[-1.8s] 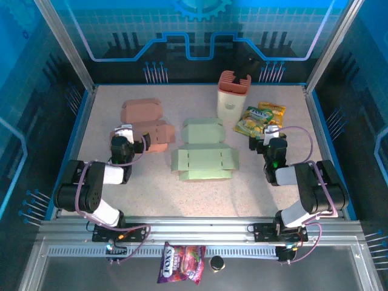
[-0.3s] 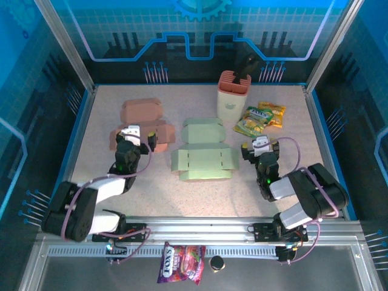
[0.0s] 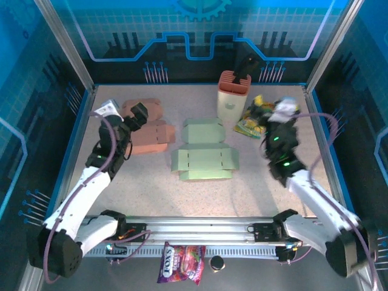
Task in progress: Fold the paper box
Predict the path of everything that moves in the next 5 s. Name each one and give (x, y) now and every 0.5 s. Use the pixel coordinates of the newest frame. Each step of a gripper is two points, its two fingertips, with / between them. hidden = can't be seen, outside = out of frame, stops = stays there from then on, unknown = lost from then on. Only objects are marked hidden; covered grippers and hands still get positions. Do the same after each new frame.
light green paper box: (205, 152) (205, 152) (205, 152) (204, 151) (204, 150) (207, 150) (207, 149) (208, 149) (208, 150) (209, 146) (220, 143)
robot's left gripper: (121, 116)/(140, 106) (174, 180)/(183, 168) (178, 179)/(182, 168) (180, 169)/(182, 162) (182, 165)/(182, 165) (186, 165)/(186, 165) (186, 166)/(186, 166) (186, 167)/(187, 167) (187, 165)/(187, 165) (186, 171)/(188, 162) (169, 153)/(175, 138)
robot's right gripper: (262, 98)/(288, 102) (241, 158)/(255, 166) (227, 175)/(235, 185) (224, 173)/(230, 185) (215, 172)/(219, 183) (210, 172)/(213, 181) (209, 167)/(211, 175) (210, 163)/(212, 173) (210, 166)/(213, 175) (212, 165)/(212, 165) (224, 133)/(224, 134)

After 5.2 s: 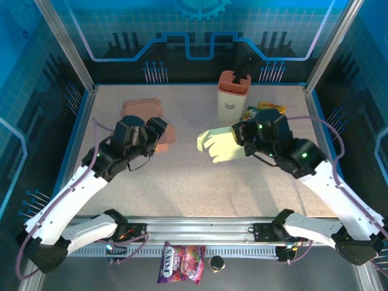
light green paper box: (224, 144) (227, 153) (224, 151) (224, 150) (225, 151) (227, 158) (226, 161) (229, 162) (230, 162) (233, 159) (234, 162)
robot's left gripper: (158, 140)/(165, 126) (171, 138)/(181, 128) (176, 142)/(186, 135) (177, 142)/(185, 138) (180, 135)/(191, 129) (193, 139)/(202, 134) (198, 147)/(205, 142) (199, 149)/(206, 145) (201, 149)/(208, 145) (202, 149)/(209, 145) (190, 152)/(198, 147)
robot's right gripper: (233, 128)/(233, 129) (227, 137)/(227, 137) (223, 132)/(223, 133) (222, 131)/(222, 131) (222, 133)/(223, 133) (223, 137)/(223, 137) (217, 137)/(219, 141) (214, 134)/(217, 139) (213, 135)/(216, 141) (215, 139)/(216, 140) (220, 142)/(220, 142)

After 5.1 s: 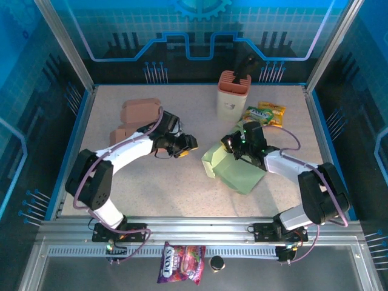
light green paper box: (234, 162) (233, 160) (231, 158) (230, 156) (229, 154) (228, 154) (227, 153) (227, 152) stops
robot's left gripper: (189, 152)/(197, 148) (189, 164)/(196, 164) (196, 162)/(203, 165) (202, 159)/(208, 162) (204, 157)/(209, 159) (202, 156)/(208, 158) (201, 156)/(207, 157) (202, 155)/(207, 155) (203, 153)/(208, 153) (204, 151)/(207, 151) (203, 149)/(207, 149)
robot's right gripper: (221, 141)/(221, 142) (223, 136)/(223, 136) (222, 137)/(223, 137) (222, 135)/(222, 135) (222, 134)/(222, 135) (220, 136)/(220, 136) (218, 136)/(218, 137) (218, 136)/(218, 136) (218, 135)/(218, 136) stops

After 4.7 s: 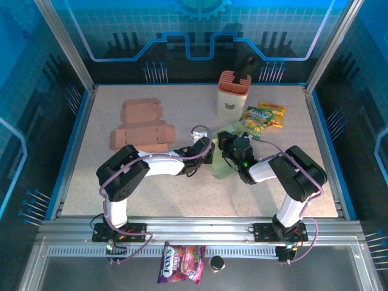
light green paper box: (227, 149) (226, 150) (222, 150) (218, 150) (213, 152) (210, 157) (209, 160) (212, 157) (215, 147) (216, 142) (216, 142)
robot's left gripper: (203, 150)/(208, 151) (204, 148)/(204, 148) (203, 146)/(203, 146) (197, 144)/(197, 144) (190, 148)/(190, 148) (188, 151)/(188, 151) (187, 154)/(187, 154) (189, 155)/(189, 155) (199, 140)/(199, 140) stops
robot's right gripper: (218, 133)/(218, 133) (219, 133)/(219, 133) (218, 131)/(219, 142) (241, 112)/(248, 127) (241, 119)/(253, 128) (233, 130)/(245, 136) (232, 134)/(243, 138) (236, 138)/(244, 142) (244, 122)/(248, 126) (243, 118)/(246, 121) (244, 119)/(247, 121)

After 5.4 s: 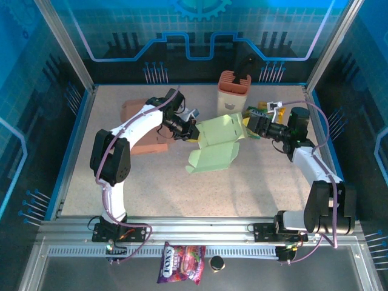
light green paper box: (216, 142) (215, 143) (214, 145) (214, 148) (217, 152) (216, 156) (214, 159) (214, 161) stops
robot's left gripper: (199, 140)/(199, 140) (199, 141)/(199, 141) (198, 142)/(198, 142) (197, 142)/(197, 142) (197, 146)/(197, 146) (196, 151)/(196, 151) (194, 154)/(194, 154) stops
robot's right gripper: (243, 121)/(247, 123) (237, 123)/(240, 124) (229, 125)/(233, 124) (227, 129)/(233, 128) (232, 134)/(233, 134) (231, 140)/(231, 140) (228, 148)/(229, 147) (227, 154)/(230, 153) stops

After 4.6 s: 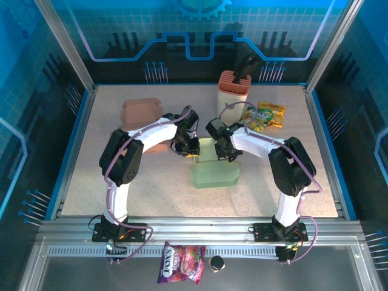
light green paper box: (215, 164) (214, 164) (214, 165) (214, 166) (214, 167) (214, 166) (215, 164) (217, 160) (219, 157) (221, 159) (223, 160)
robot's left gripper: (194, 156)/(196, 156) (194, 157)/(195, 157) (194, 157)/(195, 157) (189, 155)/(196, 155) (193, 148)/(193, 148) (192, 148)/(193, 148) (189, 148)/(196, 148) (193, 147)/(205, 146) (179, 133)/(189, 129) (180, 156)/(187, 153) (198, 161)/(204, 158)
robot's right gripper: (229, 155)/(230, 154) (229, 155)/(230, 155) (229, 155)/(230, 155) (228, 158)/(229, 158) (228, 158)/(229, 158) (228, 158)/(229, 158) (228, 158)/(229, 158) (230, 157)/(231, 157) (241, 163)/(242, 164) (237, 176)/(237, 177) (225, 182)/(225, 183)

